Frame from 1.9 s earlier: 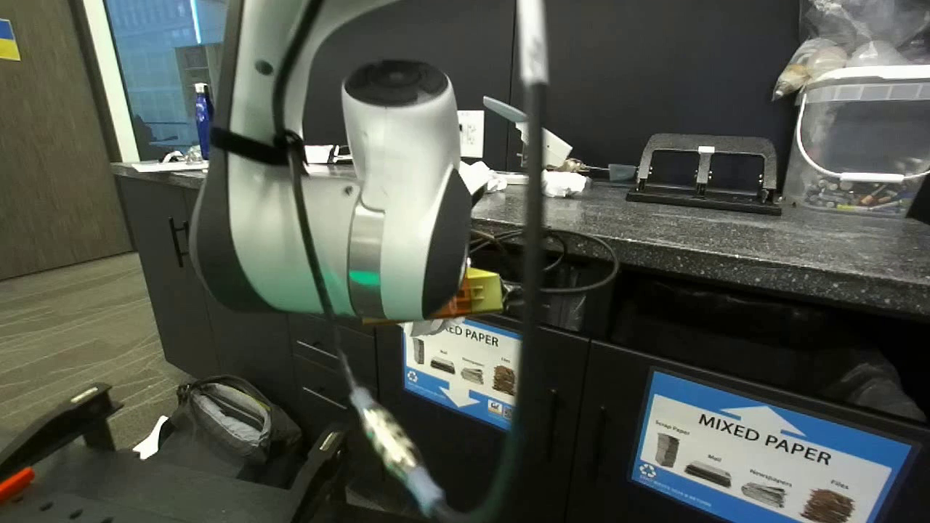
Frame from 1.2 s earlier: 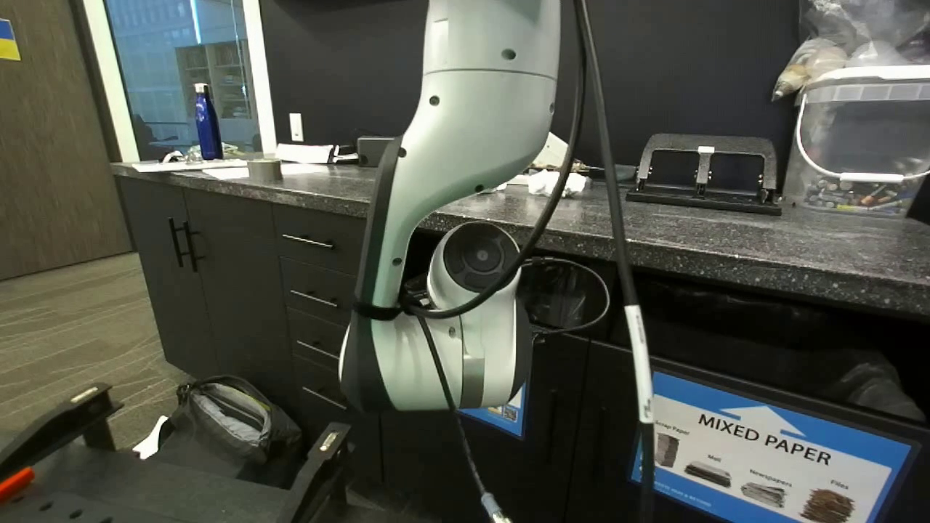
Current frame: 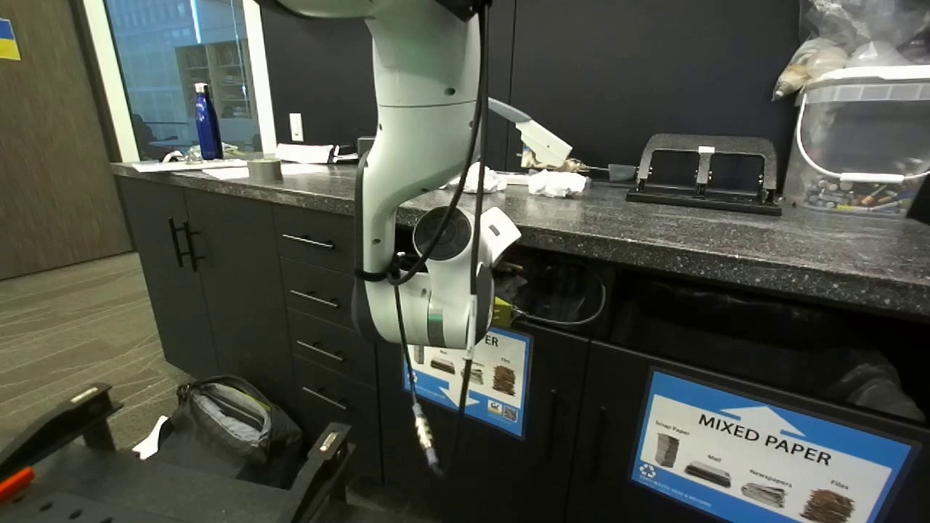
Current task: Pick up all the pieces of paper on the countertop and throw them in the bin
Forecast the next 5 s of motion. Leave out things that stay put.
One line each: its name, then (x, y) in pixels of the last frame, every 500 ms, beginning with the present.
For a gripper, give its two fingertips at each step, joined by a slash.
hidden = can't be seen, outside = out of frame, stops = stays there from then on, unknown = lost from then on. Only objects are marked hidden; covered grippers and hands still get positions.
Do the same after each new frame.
gripper: (489, 273)/(472, 272) (500, 272)/(462, 267) (489, 280)/(449, 274) (451, 265)/(412, 259) (434, 193)/(396, 194) (475, 129)/(446, 126) (524, 151)/(507, 141) (535, 163)/(528, 145) (548, 177)/(545, 159) (557, 192)/(554, 175) (562, 201)/(559, 189)

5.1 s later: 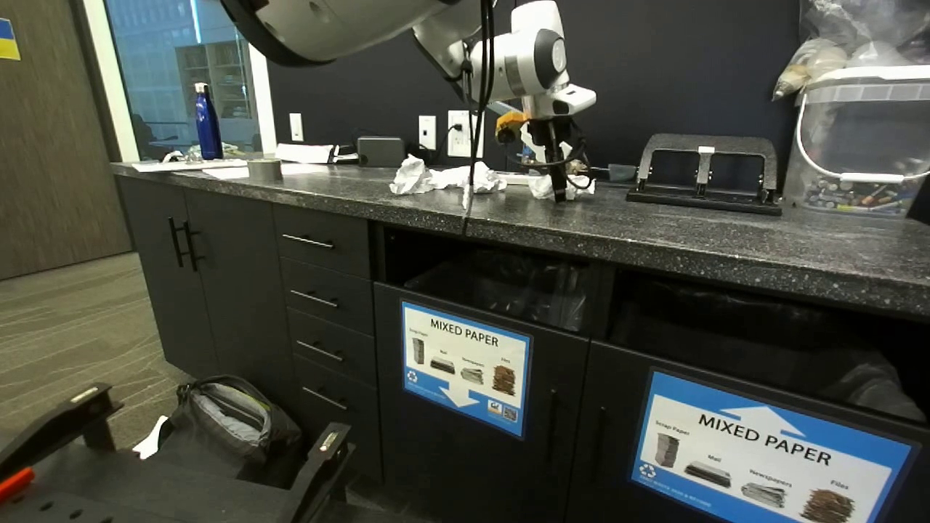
crumpled white paper: (561, 186) (530, 186) (499, 186) (469, 181) (455, 167) (457, 173) (448, 209) (404, 172) (364, 167) (353, 230) (357, 289)
gripper: (563, 202)/(560, 191) (553, 202)/(551, 201) (509, 201)/(506, 201) (472, 203)/(469, 203) (462, 175)/(457, 177) (464, 188)/(457, 191) (460, 221)/(452, 224) (419, 182)/(411, 185) (375, 184)/(368, 184) (362, 265)/(354, 265) (375, 304)/(368, 304)

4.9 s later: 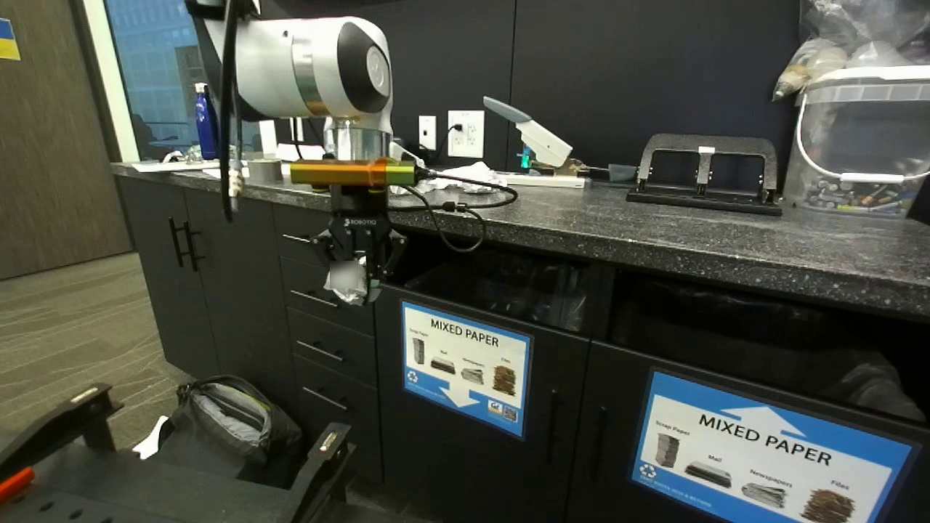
crumpled white paper: (349, 282) (379, 308) (407, 326) (411, 305) hidden hidden hidden hidden hidden hidden hidden
gripper: (368, 302)/(361, 302) (398, 320)/(393, 320) (422, 323)/(417, 323) (433, 278)/(429, 278) (445, 266)/(441, 266) (464, 264)/(445, 264) (470, 267)/(433, 267) (463, 279)/(424, 284) (440, 237)/(395, 240) (445, 133)/(404, 130) (484, 137)/(449, 131)

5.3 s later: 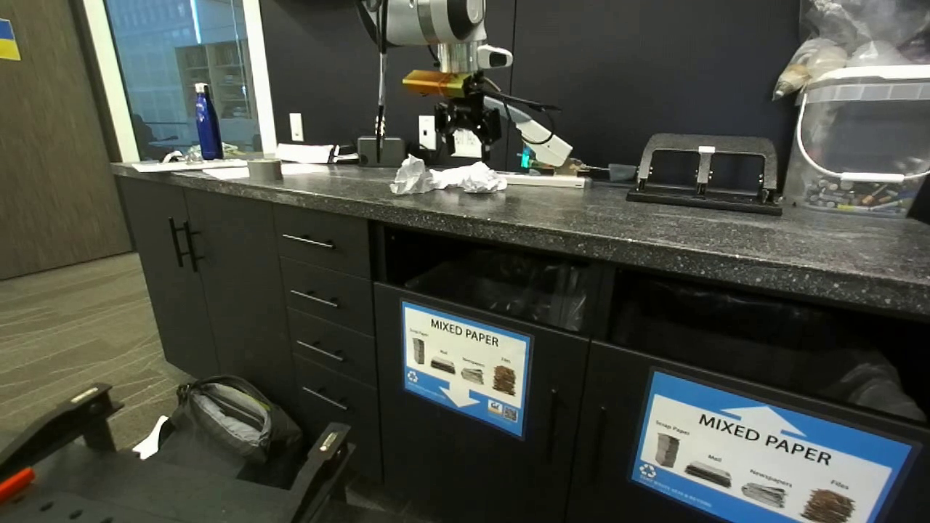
crumpled white paper: (481, 179) (481, 179) (484, 179) (493, 181) (490, 183) (472, 187) (437, 201) (395, 219) (371, 264) (388, 304) (424, 299)
gripper: (486, 160)/(454, 154) (485, 173)/(454, 167) (494, 191)/(469, 188) (497, 190)/(484, 190) (487, 193)/(480, 193) (472, 198)/(464, 198) (440, 205)/(430, 205) (391, 222)/(380, 221) (356, 260)/(344, 258) (380, 334)/(368, 332) (423, 313)/(414, 313)

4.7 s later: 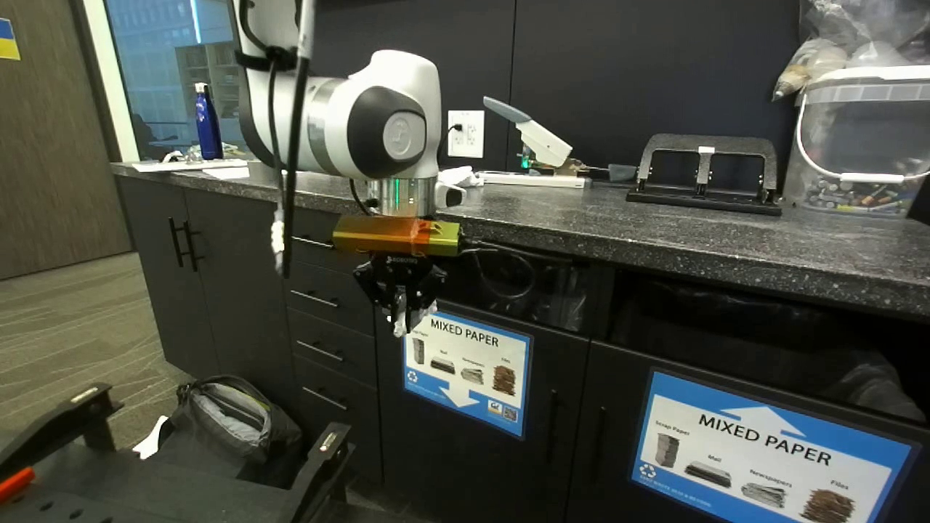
crumpled white paper: (413, 314) (433, 285) hidden hidden hidden hidden hidden hidden hidden hidden hidden
gripper: (407, 327)/(396, 327) (435, 294)/(427, 295) (444, 287)/(436, 286) (450, 277)/(443, 276) (479, 274)/(457, 270) (480, 283)/(444, 281) (438, 262)/(395, 260) (397, 193)/(348, 189) (399, 131)/(357, 124) (427, 162)/(393, 160) (439, 183)/(412, 187)

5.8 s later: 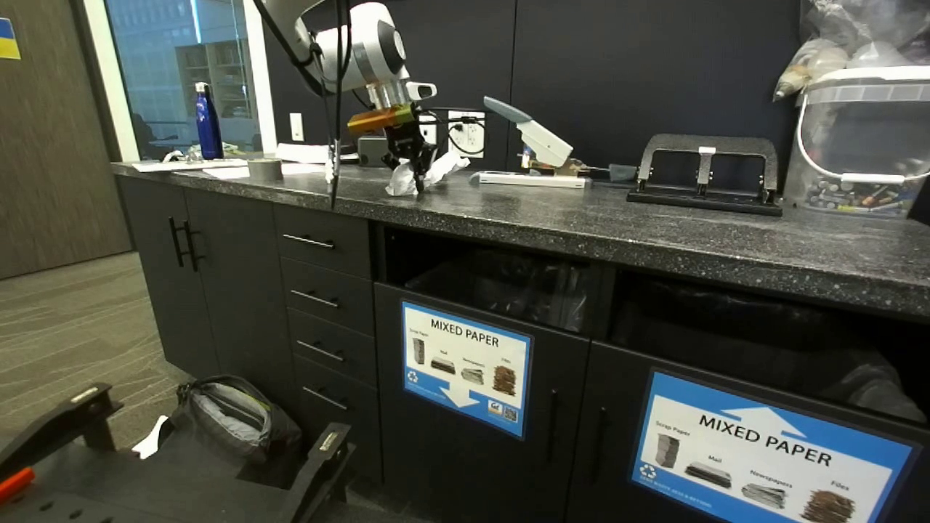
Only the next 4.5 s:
long crumpled white paper: (423, 176) (421, 179) (419, 186) (420, 222) (421, 257) (418, 320) (419, 319) (432, 302) (448, 287) (452, 286)
gripper: (423, 189)/(420, 190) (423, 195)/(419, 195) (416, 204)/(412, 204) (415, 227)/(410, 226) (419, 286)/(413, 286) (417, 351)/(411, 350) (413, 343)/(407, 343) (443, 299)/(438, 300) (458, 282)/(454, 283) (467, 274)/(464, 274)

